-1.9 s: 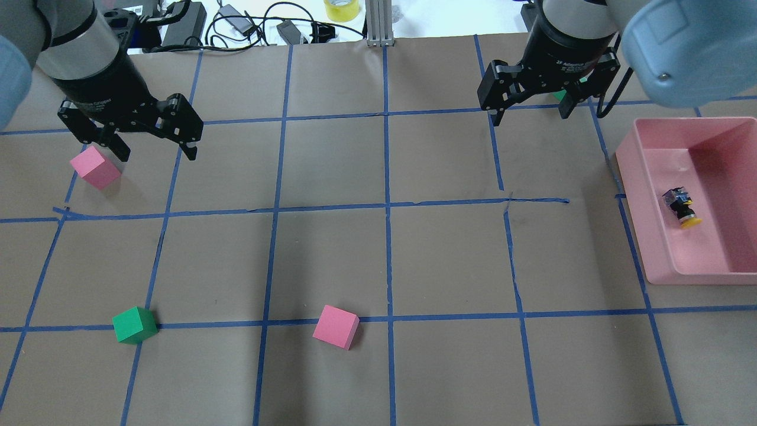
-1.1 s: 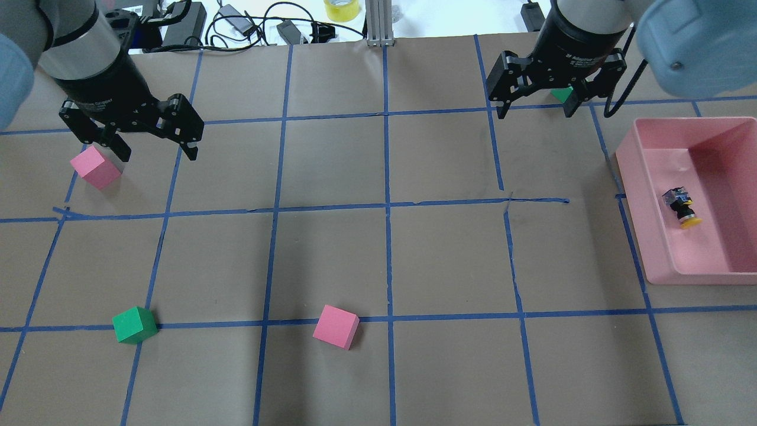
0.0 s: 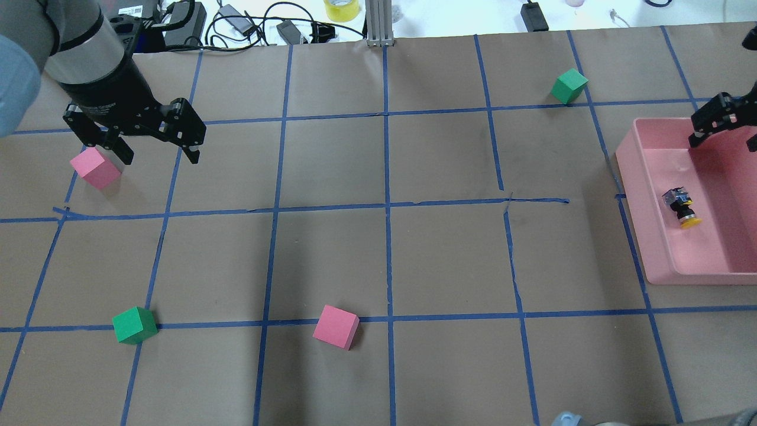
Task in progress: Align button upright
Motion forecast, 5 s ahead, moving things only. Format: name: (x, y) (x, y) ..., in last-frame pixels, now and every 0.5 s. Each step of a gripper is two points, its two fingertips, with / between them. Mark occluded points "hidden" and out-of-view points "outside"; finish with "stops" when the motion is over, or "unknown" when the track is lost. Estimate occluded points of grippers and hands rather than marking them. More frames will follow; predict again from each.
yellow-capped black push button: (683, 207) (683, 207) (683, 207) (683, 207) (683, 207) (683, 207) (683, 207) (683, 207) (684, 207) (691, 204) (704, 191)
robot's right gripper: (692, 142)/(746, 146) (698, 173)/(751, 174) (695, 178)/(747, 179) (689, 180)/(737, 177) (684, 190)/(726, 179) (683, 193)/(722, 181) (678, 195)/(716, 183) (667, 201)/(704, 190) (665, 204)/(701, 193) (674, 204)/(688, 200) (686, 190)/(700, 186)

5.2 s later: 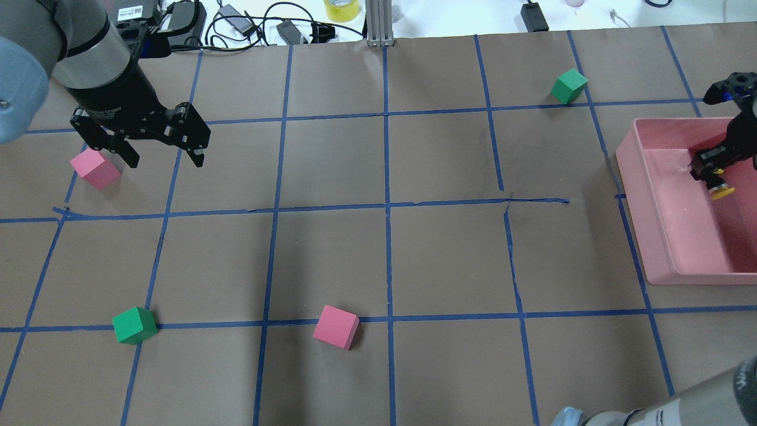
yellow-capped black push button: (713, 180) (671, 126) (541, 123) (409, 163) (396, 184) (388, 205) (386, 208) stops
robot's right gripper: (696, 172)/(712, 168) (657, 117)/(674, 113) (506, 120)/(524, 119) (397, 157)/(413, 158) (381, 188)/(396, 188) (380, 197)/(395, 197) (377, 202)/(392, 202) (374, 207)/(398, 207) (374, 186)/(417, 182) (436, 152)/(486, 148) (471, 144)/(533, 140)

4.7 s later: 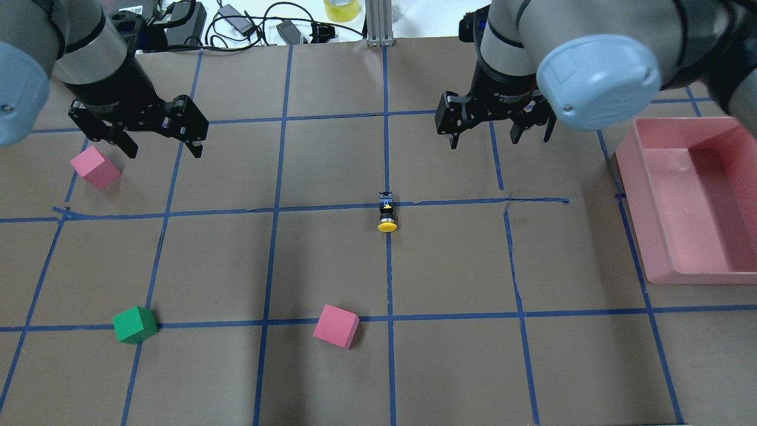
yellow-capped black push button: (387, 213) (387, 213) (387, 213) (387, 213) (387, 213) (387, 213) (387, 213) (387, 212) (388, 212) (393, 201) (397, 191)
robot's left gripper: (137, 153)/(197, 152) (140, 158)/(199, 157) (200, 165)/(255, 161) (275, 193)/(323, 180) (319, 216)/(364, 200) (343, 215)/(384, 199) (359, 218)/(397, 204) (367, 218)/(398, 206) (380, 213)/(392, 208) (390, 203)/(401, 194) (398, 197)/(405, 184)
robot's right gripper: (454, 144)/(509, 140) (477, 150)/(542, 145) (481, 134)/(543, 129) (497, 109)/(558, 103) (500, 106)/(562, 101) (497, 111)/(558, 106) stops

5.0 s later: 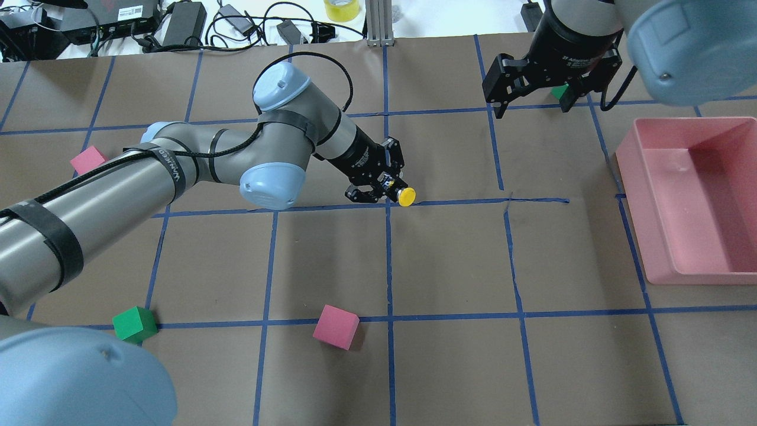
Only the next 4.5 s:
yellow-capped black push button: (397, 191) (396, 193) (395, 196) (390, 198) (384, 200) stops
robot's left gripper: (397, 197)/(405, 184) (398, 198)/(403, 184) (396, 203)/(399, 189) (390, 209)/(393, 196) (386, 212)/(389, 192) (371, 214)/(379, 175) (331, 174)/(341, 133) (237, 156)/(271, 125) (140, 134)/(197, 120) (140, 119)/(200, 108)

